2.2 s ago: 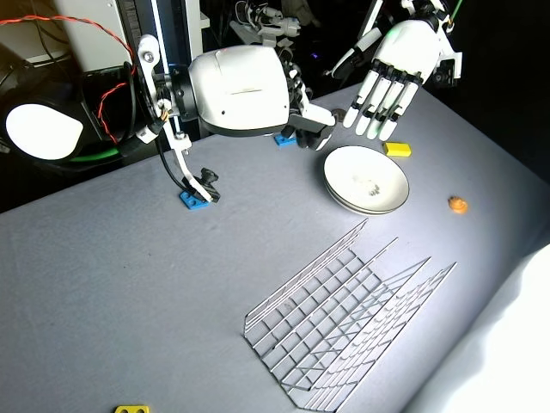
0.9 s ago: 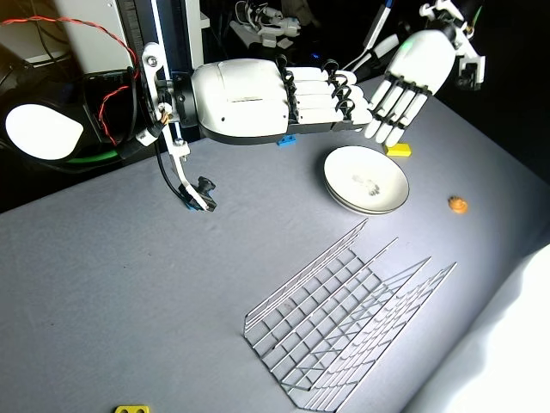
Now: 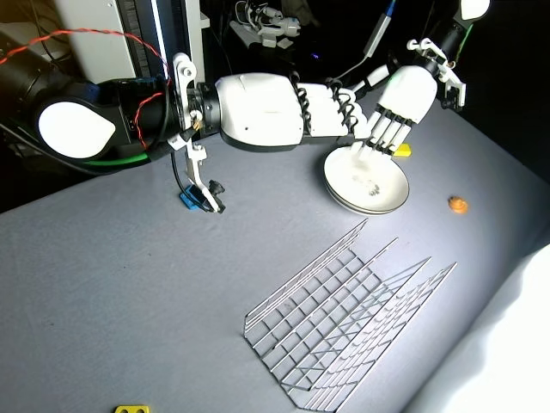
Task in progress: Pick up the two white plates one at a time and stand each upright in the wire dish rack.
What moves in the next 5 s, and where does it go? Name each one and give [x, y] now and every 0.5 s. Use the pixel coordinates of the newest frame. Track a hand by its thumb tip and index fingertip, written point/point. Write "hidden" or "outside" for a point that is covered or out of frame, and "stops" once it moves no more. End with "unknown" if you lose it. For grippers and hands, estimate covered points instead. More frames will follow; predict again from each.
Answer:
white plate: [366, 179] [366, 179] [366, 179] [364, 180] [361, 182] [359, 183] [346, 183] [353, 183] [368, 186] stops
left robot hand: [285, 138]/[361, 119] [294, 153]/[365, 135] [297, 156]/[369, 132] [293, 160]/[370, 134] [290, 165]/[372, 136] [286, 169]/[373, 138] [296, 181]/[373, 148] [297, 192]/[372, 157] stops
right robot hand: [345, 98]/[353, 152] [349, 106]/[355, 160] [351, 107]/[354, 163] [343, 108]/[346, 166] [336, 109]/[338, 169] [329, 110]/[330, 172] [320, 113]/[327, 174] [326, 114]/[333, 171] [336, 115]/[346, 165] [352, 116]/[363, 171] [358, 118]/[368, 174]

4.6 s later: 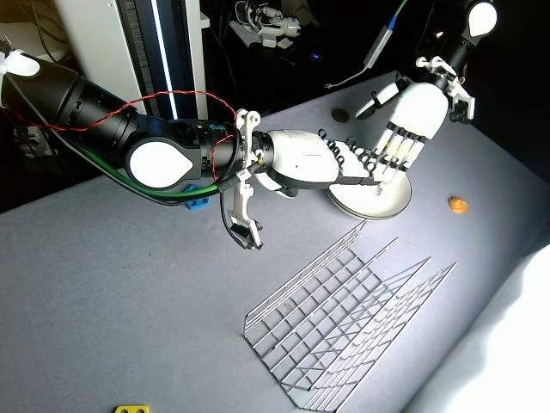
white plate: [370, 186] [369, 186] [366, 187] [362, 190] [359, 191] [359, 191] [359, 192] [357, 192] [354, 189] [352, 177] [355, 156]
left robot hand: [295, 195]/[371, 163] [295, 194]/[372, 161] [296, 196]/[373, 163] [299, 199]/[375, 167] [304, 202]/[374, 172] [310, 204]/[368, 177] [317, 206]/[363, 183] [322, 206]/[357, 186] [322, 201]/[355, 181] [329, 182]/[362, 165] [338, 149]/[376, 140]
right robot hand: [357, 117]/[367, 173] [358, 119]/[368, 175] [351, 121]/[362, 175] [338, 125]/[350, 174] [330, 126]/[343, 174] [330, 126]/[343, 173] [330, 125]/[343, 173] [336, 120]/[350, 169] [354, 98]/[373, 152] [371, 89]/[397, 144] [381, 91]/[409, 149]

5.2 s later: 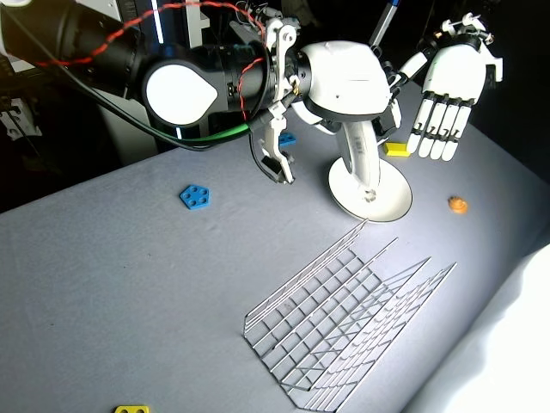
white plate: [357, 145] [365, 146] [372, 159] [390, 183] [394, 206] [397, 228] [381, 256] [372, 278] [362, 296] [355, 310] [350, 316]
left robot hand: [341, 134]/[382, 129] [354, 125]/[395, 125] [363, 133]/[407, 132] [380, 158]/[426, 164] [379, 174]/[430, 191] [378, 190]/[434, 217] [366, 217]/[421, 247] [369, 241]/[413, 267] [360, 264]/[401, 287] [352, 279]/[389, 300] [350, 285]/[384, 305]
right robot hand: [384, 91]/[411, 151] [386, 93]/[411, 154] [387, 97]/[411, 157] [384, 93]/[409, 155] [373, 103]/[397, 162] [361, 113]/[386, 169] [356, 117]/[378, 174] [356, 119]/[377, 175] [356, 121]/[378, 178] [362, 125]/[386, 180] [364, 128]/[388, 182]

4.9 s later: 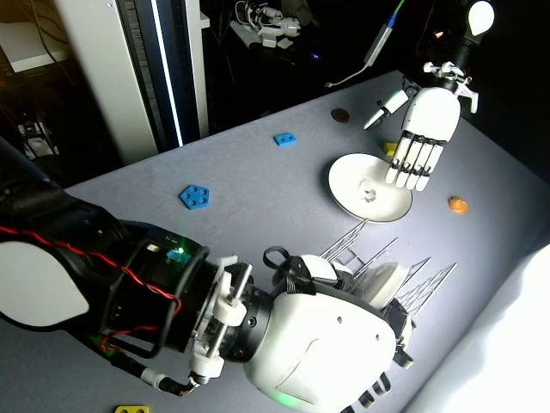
white plate: [352, 317] [347, 315] [346, 317] [345, 319] [343, 320] [340, 320] stops
white plate: [370, 188] [370, 188] [370, 188] [370, 188] [370, 188] [370, 188] [370, 188] [370, 188] hidden [386, 186] [384, 185]
left robot hand: [351, 286]/[385, 305] [349, 282]/[382, 304] [351, 274]/[388, 302] [353, 266]/[394, 300] [356, 260]/[402, 298] [361, 258]/[418, 298] [367, 256]/[434, 296] [380, 244]/[456, 278] [377, 156]/[447, 161] [363, 131]/[412, 115] [354, 154]/[404, 136]

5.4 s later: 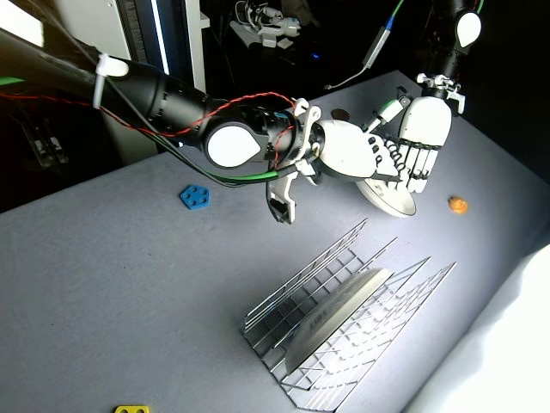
white plate: [383, 185] [383, 185] [383, 185] [383, 185] [383, 185] [382, 183] [380, 183] [372, 184] [360, 183] [351, 153] [354, 141]
left robot hand: [345, 175]/[398, 156] [353, 182]/[404, 164] [360, 188]/[407, 169] [361, 188]/[399, 173] [362, 188]/[392, 177] [362, 185]/[387, 174] [360, 183]/[385, 172] [352, 182]/[379, 171] [338, 180]/[370, 168] [336, 144]/[372, 134] [343, 122]/[384, 121]
right robot hand: [363, 133]/[391, 188] [363, 133]/[391, 188] [363, 135]/[391, 188] [363, 135]/[391, 188] [363, 134]/[391, 188] [363, 134]/[391, 188] [363, 131]/[390, 184] [370, 123]/[399, 178] [381, 115]/[415, 171] stops

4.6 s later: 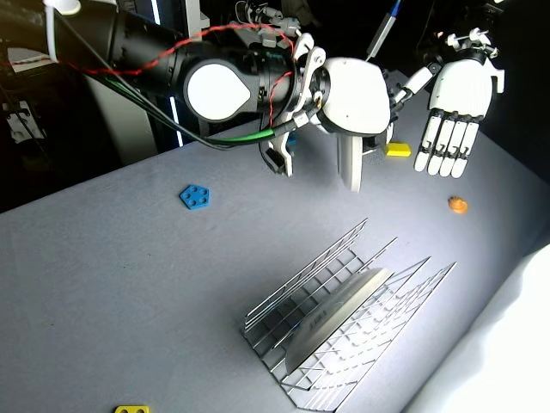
white plate: [338, 319] [338, 319] [338, 319] [338, 319] [338, 319] [338, 319] [335, 320] [333, 321] [322, 330] [311, 340] [308, 342]
white plate: [350, 143] [357, 141] [370, 151] [377, 189] [370, 224] [362, 231] [356, 240] [351, 248] [345, 256] [342, 262] [340, 261]
left robot hand: [336, 132]/[374, 123] [347, 120]/[388, 121] [360, 124]/[403, 127] [368, 156]/[411, 162] [361, 188]/[406, 197] [353, 196]/[394, 203] [348, 207]/[387, 214] [344, 217]/[381, 224] [339, 226]/[375, 233] [335, 232]/[370, 239] [333, 230]/[367, 237]

